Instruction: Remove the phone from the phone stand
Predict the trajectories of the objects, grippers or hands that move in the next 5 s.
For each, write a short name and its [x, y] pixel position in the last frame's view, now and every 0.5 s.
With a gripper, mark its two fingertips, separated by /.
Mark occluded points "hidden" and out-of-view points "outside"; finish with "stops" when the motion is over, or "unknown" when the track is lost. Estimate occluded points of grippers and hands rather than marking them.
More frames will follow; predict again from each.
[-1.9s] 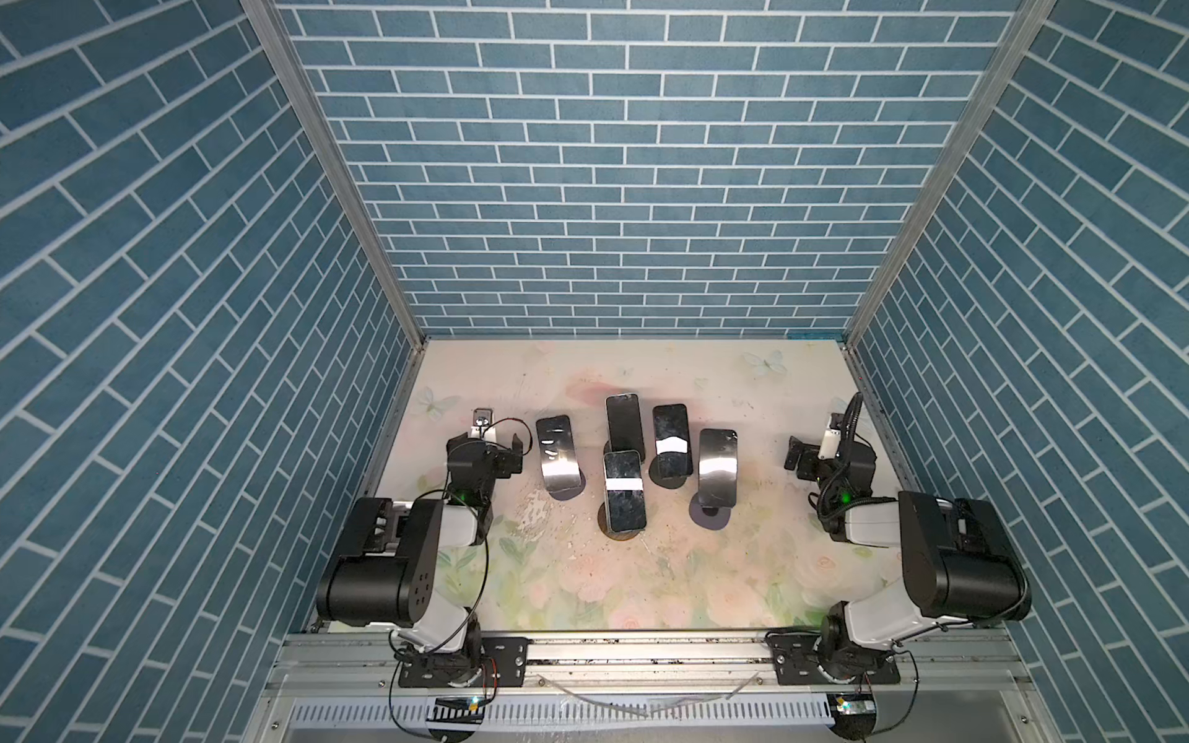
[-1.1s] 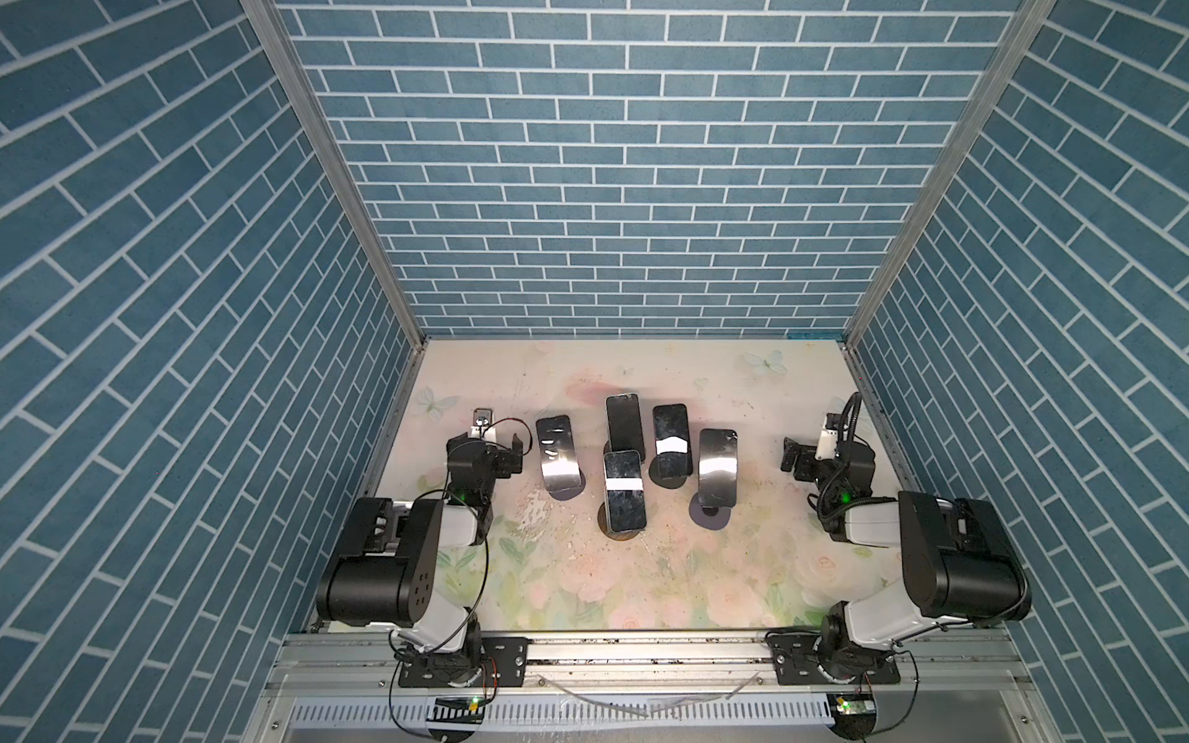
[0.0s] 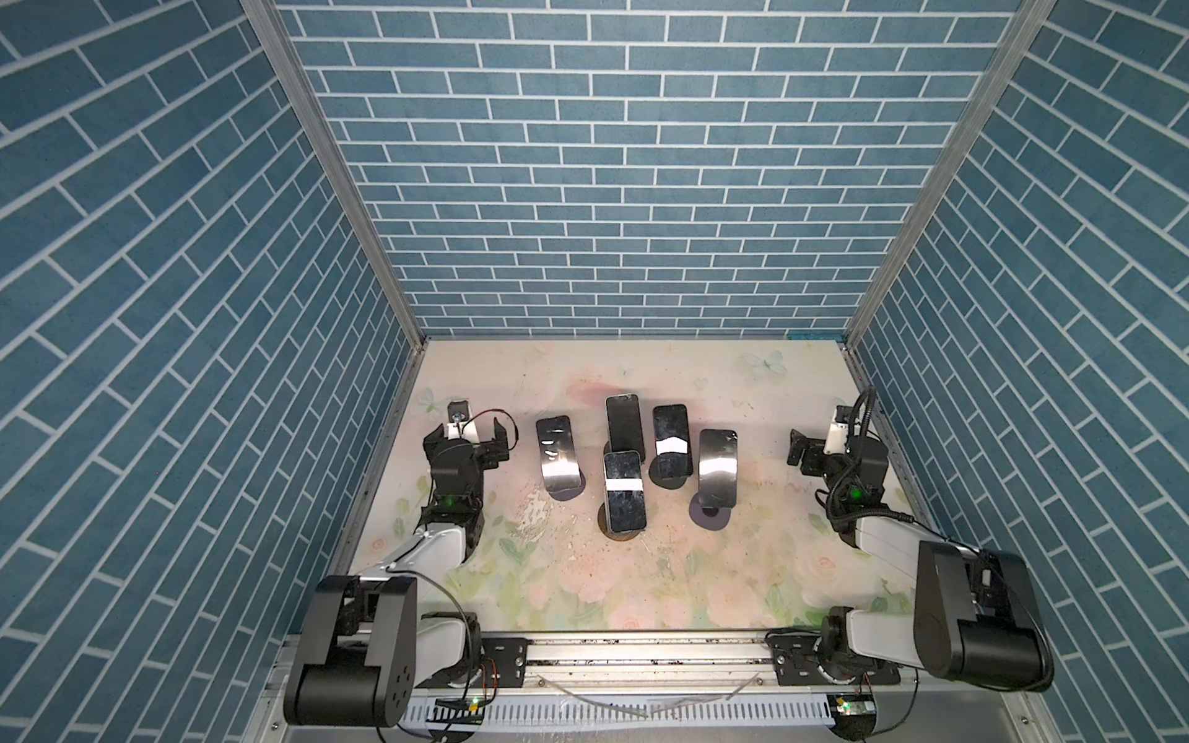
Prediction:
black phone with glossy screen: [717, 466] [717, 466] [717, 466] [717, 466] [717, 466] [717, 466] [715, 466] [718, 462] [742, 448] [771, 450] [766, 453]
robot's left gripper: [444, 426]/[494, 420] [451, 419]/[499, 406] [510, 398]/[557, 395] [555, 402]/[599, 406] stops
robot's right gripper: [793, 432]/[837, 437] [791, 431]/[832, 440] [761, 413]/[806, 422] [716, 426]/[762, 430] [695, 432]/[741, 434] [695, 441]/[733, 443] [696, 440]/[731, 442] [699, 439]/[734, 440] [709, 419]/[746, 420] [762, 414]/[800, 421] [747, 432]/[781, 436]

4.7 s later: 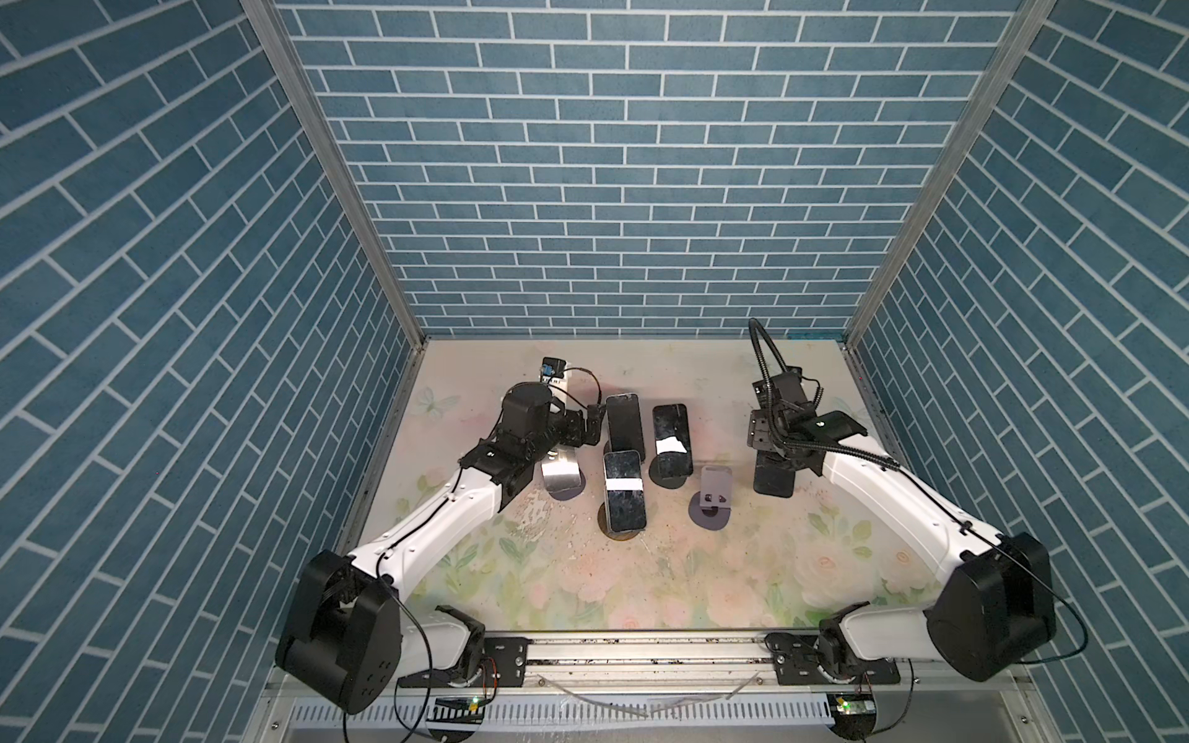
black phone with glossy screen: [777, 459] [759, 449] [741, 439] [726, 431] stops
robot's right gripper: [761, 426]/[797, 432] [737, 432]/[769, 433] [712, 408]/[742, 408] [707, 406]/[736, 407] [706, 411]/[734, 411] [706, 411]/[734, 411] [705, 411]/[734, 411] [704, 410]/[734, 411] [717, 366]/[751, 369] [708, 409]/[745, 408] [703, 435]/[740, 433]

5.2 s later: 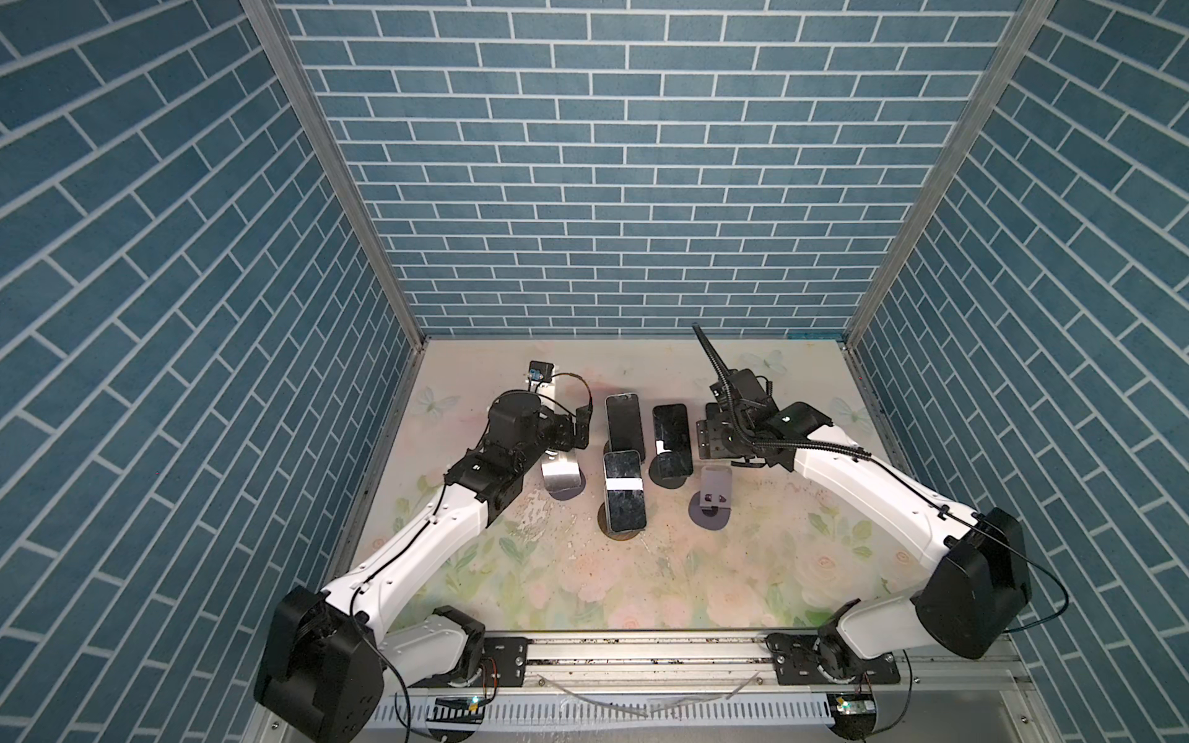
purple-grey phone stand: [711, 496] [711, 496] [711, 496] [710, 496] [717, 494] [755, 473] [773, 431] [772, 417] stops
robot's right gripper: [700, 439]/[737, 437] [694, 452]/[732, 449] [691, 474]/[727, 472] [695, 482]/[722, 482] [702, 482]/[730, 481] [743, 457]/[772, 460] [766, 412]/[794, 416] [765, 392]/[790, 398] [762, 399]/[787, 404] [757, 398]/[791, 406] [752, 381]/[788, 388]

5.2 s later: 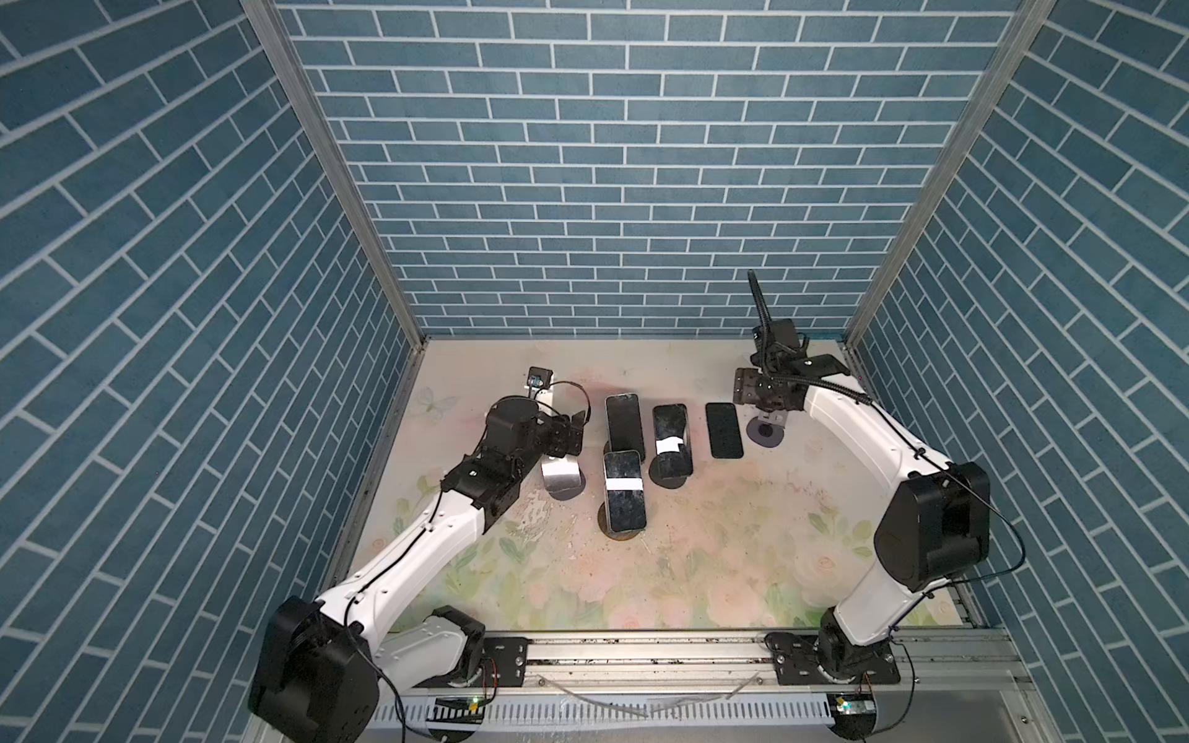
black phone: [672, 440] [672, 440] [672, 440] [672, 440] [672, 440] [674, 439] [674, 438] [680, 425] [732, 431] [740, 487] [736, 506]
robot's right gripper: [739, 390]/[776, 394] [697, 423]/[731, 420] [663, 431]/[703, 423] [655, 443]/[697, 433] [653, 446]/[690, 436] [654, 443]/[685, 437] [654, 443]/[685, 437] [661, 425]/[693, 420] [713, 429]/[747, 429] [722, 484]/[756, 485] [718, 505]/[751, 506]

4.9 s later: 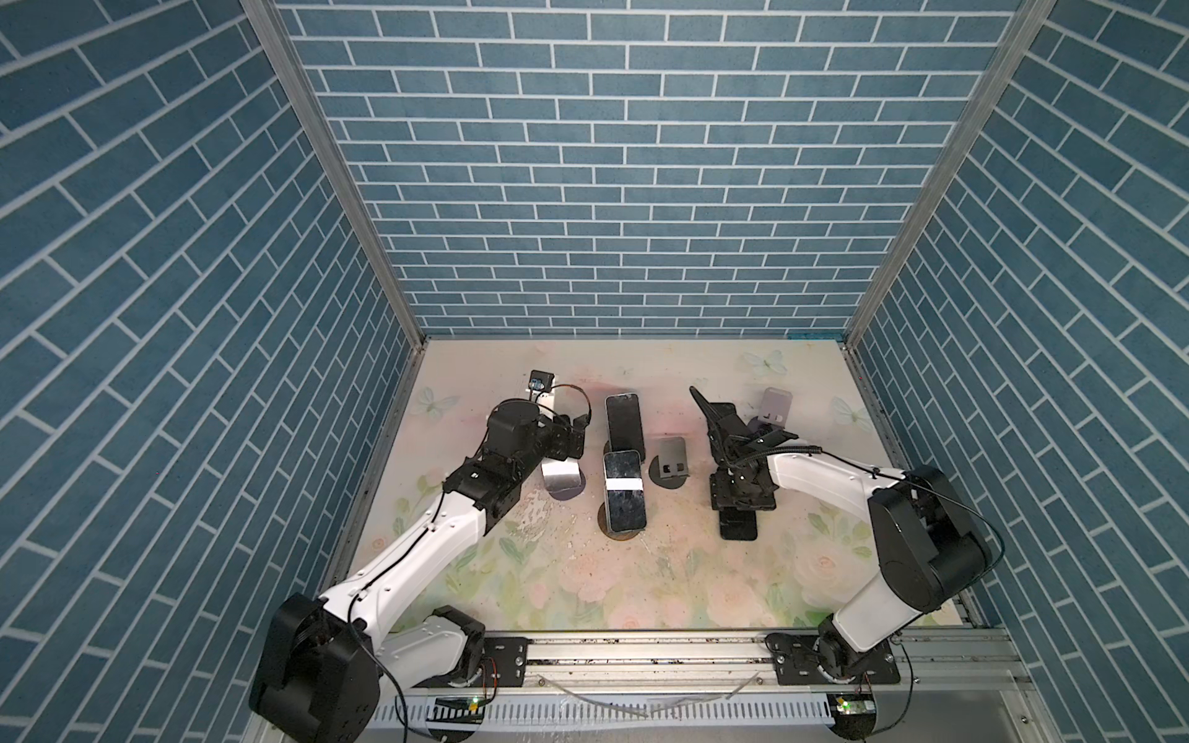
robot's right gripper: [718, 503]/[751, 504] [719, 510]/[752, 510] [719, 510]/[752, 509] [719, 510]/[752, 509] [717, 510]/[753, 509] [714, 506]/[752, 505] [703, 461]/[741, 459] [668, 438]/[707, 434] [652, 445]/[689, 440] [654, 450]/[684, 446] [656, 450]/[680, 447]

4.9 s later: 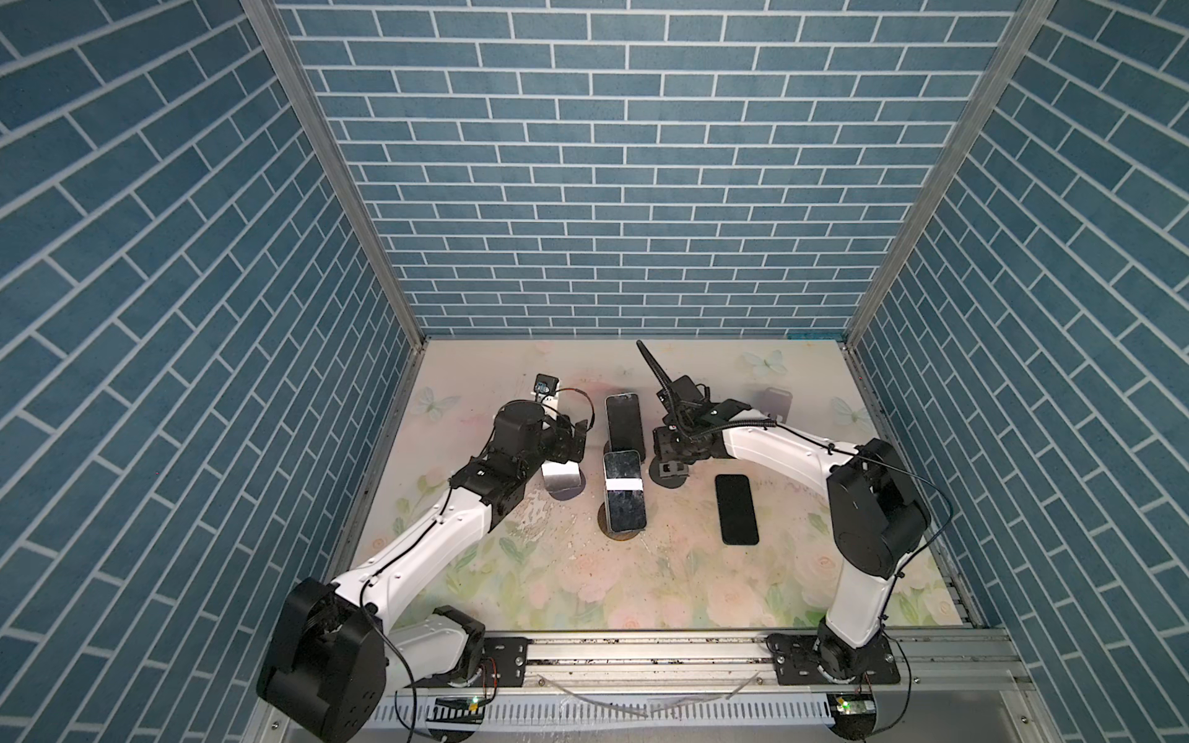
dark grey phone stand: [669, 463] [672, 453] [699, 437] [747, 460] [784, 477] stops
robot's left gripper: [539, 411]/[586, 423] [540, 411]/[586, 423] [540, 411]/[586, 423] [541, 412]/[587, 424] [543, 407]/[589, 419] [542, 408]/[588, 419] [529, 406]/[578, 412] [528, 409]/[578, 414] [541, 423]/[592, 427] [564, 448]/[616, 453] [585, 458]/[635, 459]
robot's right gripper: [656, 450]/[680, 447] [658, 442]/[683, 439] [689, 425]/[714, 425] [766, 450]/[793, 456] [775, 460]/[802, 468] [771, 459]/[801, 468] [770, 437]/[809, 450] [717, 425]/[754, 428] [717, 421]/[756, 424] [717, 415]/[757, 418] [714, 410]/[754, 412]

